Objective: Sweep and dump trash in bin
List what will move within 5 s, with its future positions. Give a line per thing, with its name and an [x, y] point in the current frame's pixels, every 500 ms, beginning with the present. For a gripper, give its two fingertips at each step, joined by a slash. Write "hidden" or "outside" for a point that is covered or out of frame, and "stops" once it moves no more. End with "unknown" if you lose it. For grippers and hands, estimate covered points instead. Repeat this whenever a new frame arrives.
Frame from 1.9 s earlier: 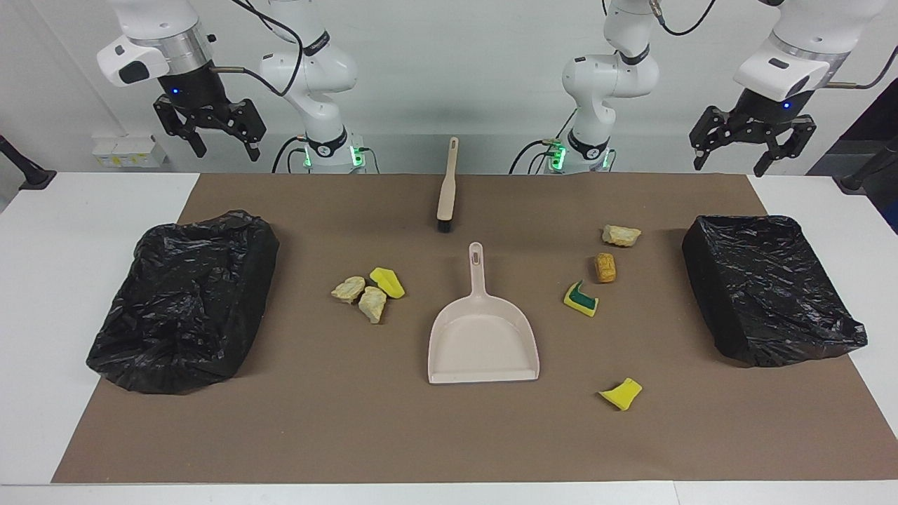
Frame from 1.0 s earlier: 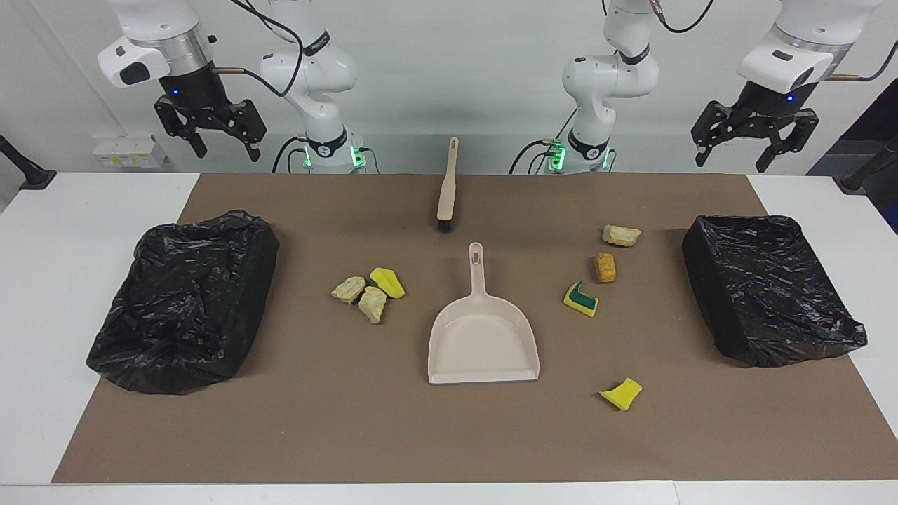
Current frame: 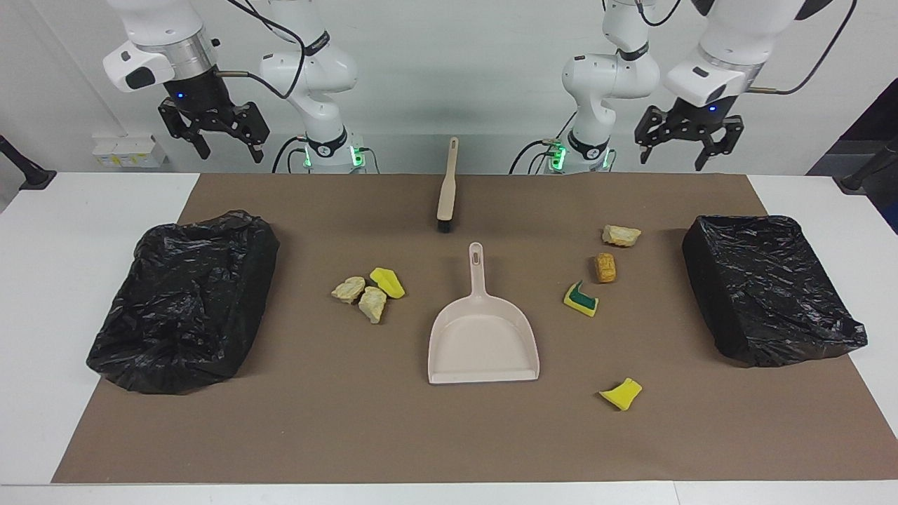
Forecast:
beige hand brush: [448, 187] [448, 187] [448, 187] [448, 187] [448, 187] [448, 187] [449, 188] [461, 188] [523, 182] [606, 209] [633, 212]
robot's left gripper: [646, 161]/[697, 167] [620, 166]/[668, 173] [573, 170]/[618, 177] [485, 162]/[523, 169] [444, 156]/[476, 163] [435, 150]/[464, 156] [442, 158]/[457, 161] [463, 158]/[472, 159] [517, 147]/[527, 145] [576, 174]/[586, 170] [603, 180]/[612, 175]
robot's right gripper: [209, 156]/[258, 160] [209, 155]/[258, 159] [210, 156]/[259, 160] [211, 156]/[259, 160] [212, 156]/[260, 160] [213, 156]/[261, 160] [213, 156]/[261, 160] [213, 156]/[261, 159] [255, 178]/[303, 181] [351, 224]/[396, 227] [420, 256]/[461, 259]

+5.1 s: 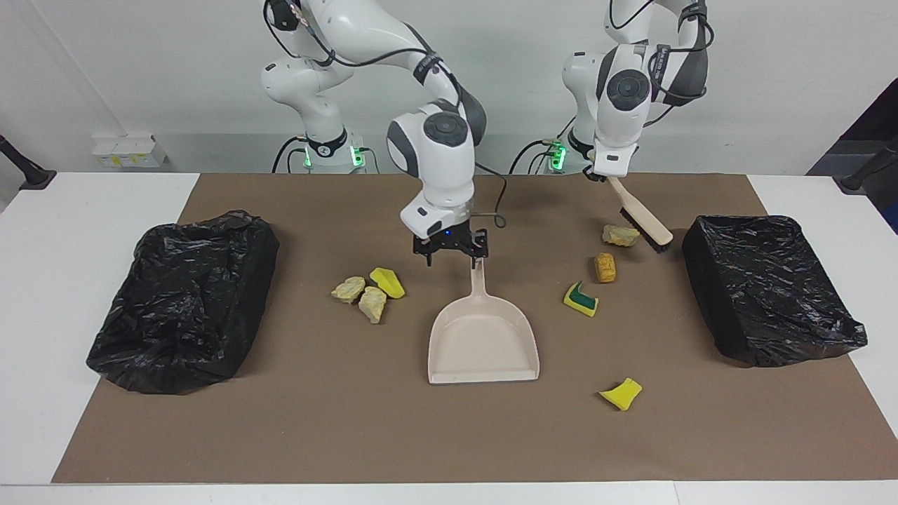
beige hand brush: [638, 212] [640, 210] [631, 225] [614, 244] [597, 256] [601, 259] [602, 269] [577, 270] [544, 265] [561, 278] [589, 300]
beige dustpan: [481, 328] [481, 328] [481, 328] [462, 315] [451, 287] [464, 280] [484, 279] [494, 278] stops
pale bread chunk: [620, 236] [619, 232] [615, 234] [593, 253] [573, 262] [571, 262] [570, 262] [555, 260] [535, 256] [526, 261] [520, 266]
orange-brown nugget: [605, 267] [605, 267] [605, 267] [597, 276] [579, 286] [575, 288] [575, 288] [552, 284] [516, 279] [503, 278] [494, 278]
green and yellow sponge piece: [579, 299] [579, 299] [579, 299] [577, 300] [568, 305] [565, 306] [565, 306] [538, 304] [500, 301] [496, 300] [492, 299]
robot's left gripper: [602, 180]/[610, 174] [603, 178]/[611, 173] [596, 193]/[604, 187] [581, 212]/[590, 208] [574, 215]/[584, 214] [582, 218]/[593, 216] [590, 229]/[600, 228] [570, 234]/[580, 234] [523, 219]/[534, 221] [529, 221]/[540, 223] [585, 258]/[597, 259]
robot's right gripper: [431, 263]/[471, 266] [451, 273]/[489, 275] [461, 276]/[481, 277] [434, 264]/[448, 261] [409, 241]/[421, 233] [419, 251]/[425, 241] [443, 261]/[447, 251] stops

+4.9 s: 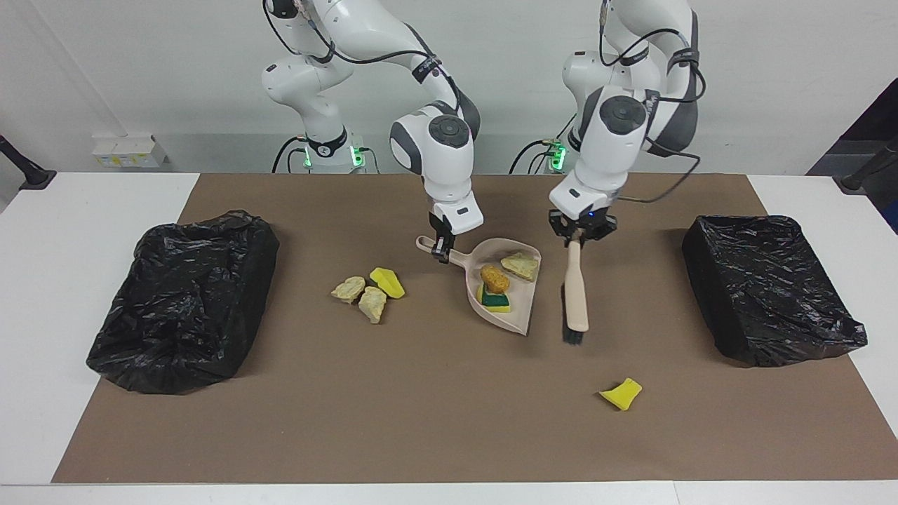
beige hand brush: [574, 288] [642, 346] [669, 373] [656, 366] [634, 346] [569, 296] [544, 275] [550, 263] [562, 268] [563, 276] [559, 289]
beige dustpan: [495, 279] [498, 282] [498, 282] [498, 282] [498, 282] [498, 282] [498, 282] [498, 282] [489, 280] [474, 277] [462, 271]
pale bread chunk: [519, 265] [523, 269] [523, 269] [523, 269] [523, 269] [523, 269] [518, 266] [517, 266] [510, 265] [497, 262] [483, 254]
orange-brown nugget: [494, 278] [497, 280] [497, 281] [497, 281] [497, 281] [497, 281] [492, 276] [492, 276] [483, 273] [469, 270] [457, 264]
green and yellow sponge piece: [492, 299] [492, 300] [492, 300] [492, 300] [492, 300] [492, 300] [488, 295] [487, 295] [477, 293] [462, 290] [451, 285]
yellow sponge piece: [622, 394] [622, 394] [622, 394] [614, 384] [599, 363] [537, 313] [513, 298] [510, 302] [520, 322] [517, 325] [512, 322]
robot's left gripper: [568, 246]/[580, 247] [643, 297]/[656, 299] [686, 324]/[700, 329] [683, 328]/[696, 334] [660, 301]/[671, 307] [598, 259]/[607, 266] [567, 233]/[576, 239] [572, 222]/[583, 227] [570, 224]/[582, 227] [555, 235]/[566, 236] [563, 252]/[574, 254]
robot's right gripper: [444, 262]/[448, 252] [448, 260]/[453, 250] [448, 260]/[453, 250] [448, 260]/[453, 250] [448, 260]/[453, 250] [448, 260]/[453, 250] [448, 260]/[453, 250] [447, 260]/[452, 250] [439, 254]/[445, 245] [421, 250]/[427, 240] [409, 247]/[414, 237]

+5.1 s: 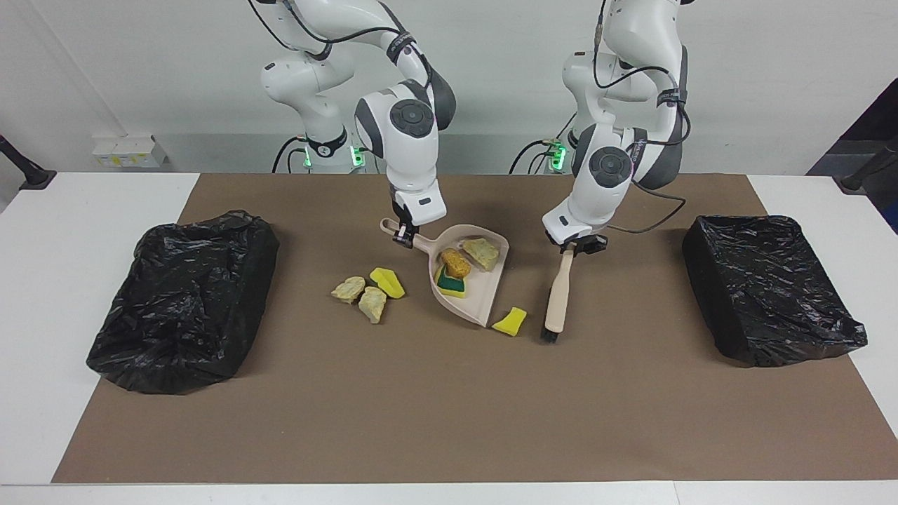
beige hand brush: [558, 292] [539, 284] [523, 261] [515, 254] [533, 274] [521, 271] [515, 259] [522, 254] [547, 248] [523, 216] [487, 186]
beige dustpan: [459, 269] [464, 268] [464, 268] [464, 268] [464, 268] [464, 269] [464, 269] [463, 269] [438, 262] [352, 254] [231, 246]
pale bread chunk: [480, 252] [485, 252] [485, 252] [485, 253] [485, 254] [485, 255] [486, 255] [486, 255] [462, 247] [382, 237] [264, 229]
orange-brown nugget: [455, 262] [460, 262] [460, 262] [460, 262] [460, 262] [460, 262] [460, 262] [461, 262] [435, 257] [347, 245] [226, 235]
green and yellow sponge piece: [449, 283] [454, 282] [455, 282] [455, 282] [455, 282] [454, 282] [453, 282] [454, 282] [428, 278] [332, 268] [207, 259]
yellow sponge piece: [511, 321] [504, 320] [501, 313] [501, 310] [500, 310] [484, 296] [477, 289] [479, 292] [452, 285] [361, 278] [237, 267]
robot's left gripper: [563, 252]/[573, 255] [554, 245]/[564, 249] [541, 224]/[550, 229] [535, 210]/[544, 215] [559, 236]/[568, 241] [539, 233]/[548, 239] [537, 223]/[547, 229] [542, 216]/[552, 221] [545, 203]/[556, 205] [515, 181]/[525, 180] [476, 153]/[485, 153]
robot's right gripper: [408, 247]/[413, 236] [415, 245]/[420, 235] [415, 245]/[420, 235] [416, 245]/[421, 235] [416, 245]/[421, 235] [416, 245]/[421, 235] [416, 245]/[422, 235] [415, 244]/[421, 234] [383, 239]/[389, 229] [297, 222]/[307, 212] [157, 208]/[170, 198]

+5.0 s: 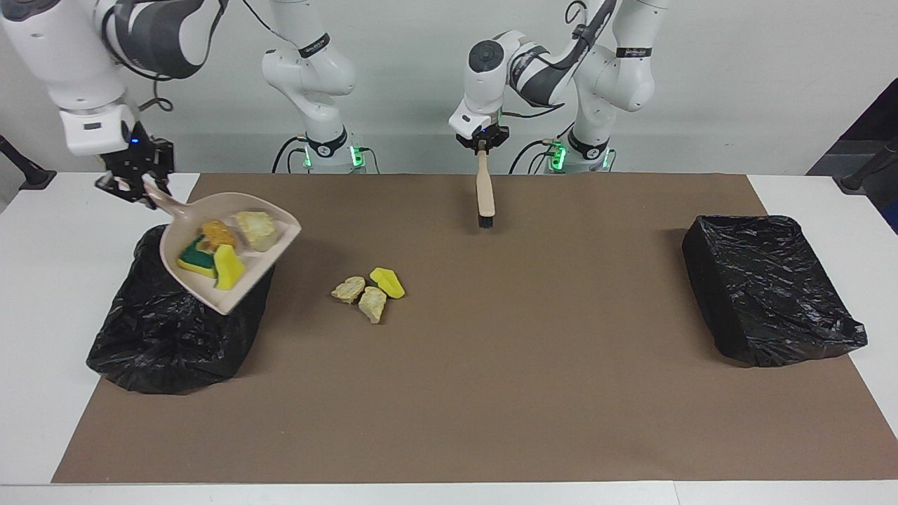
beige dustpan: [222, 245] [152, 244] [131, 240] [111, 228] [125, 211] [245, 227] [349, 272] [432, 305] [485, 330] [501, 334] [502, 334]
pale bread chunk: [255, 229] [204, 234] [230, 249] [232, 250] [232, 250] hidden [232, 250] stops
orange-brown nugget: [217, 234] [165, 238] [197, 249] [202, 245] [205, 245] hidden [205, 245] stops
green and yellow sponge piece: [198, 258] [139, 259] [153, 263] [188, 269] stops
yellow sponge piece: [227, 267] [173, 265] [187, 265] [175, 276] stops
robot's left gripper: [475, 153]/[484, 152] [478, 155]/[487, 154] [478, 156]/[488, 155] [471, 160]/[500, 159] [486, 166]/[522, 170] [533, 170]/[573, 179] [597, 174]/[644, 183] [642, 155]/[695, 163] [670, 162]/[726, 170] [682, 161]/[738, 168] [681, 160]/[736, 167]
robot's right gripper: [149, 207]/[162, 196] [69, 203]/[82, 193] [57, 210]/[64, 197] [36, 207]/[39, 192] [51, 168]/[55, 153] [179, 175]/[191, 166] [311, 214]/[325, 209] [424, 254]/[439, 253] [481, 279]/[495, 278] [489, 276]/[508, 275] [457, 247]/[497, 246]

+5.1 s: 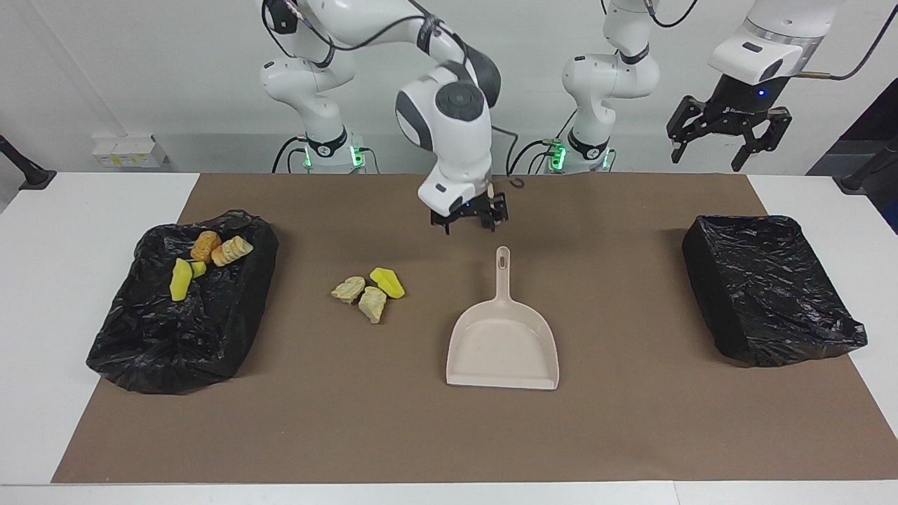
beige hand brush: [485, 184] [485, 184] [485, 184] [485, 184] [485, 184] [485, 184] [484, 184] [475, 183] [439, 188] [375, 208] [319, 255]
beige dustpan: [502, 334] [502, 334] [502, 334] [502, 334] [502, 334] [502, 334] [499, 335] [492, 335] [486, 328] [480, 311] [471, 295]
robot's left gripper: [679, 161]/[734, 167] [651, 191]/[707, 201] [561, 240]/[608, 253] [503, 263]/[544, 273] [493, 278]/[532, 285] [489, 278]/[523, 284] [499, 282]/[512, 285] [501, 285]/[514, 289] [527, 277]/[538, 285] [526, 271]/[534, 281] [517, 260]/[523, 270]
robot's right gripper: [450, 231]/[491, 229] [455, 165]/[492, 160] [460, 149]/[493, 145] [470, 166]/[501, 163] [467, 164]/[498, 162] [468, 164]/[493, 162] [477, 164]/[486, 164] [472, 157]/[480, 157] [443, 155]/[452, 155] [371, 173]/[381, 174] [312, 223]/[323, 222]

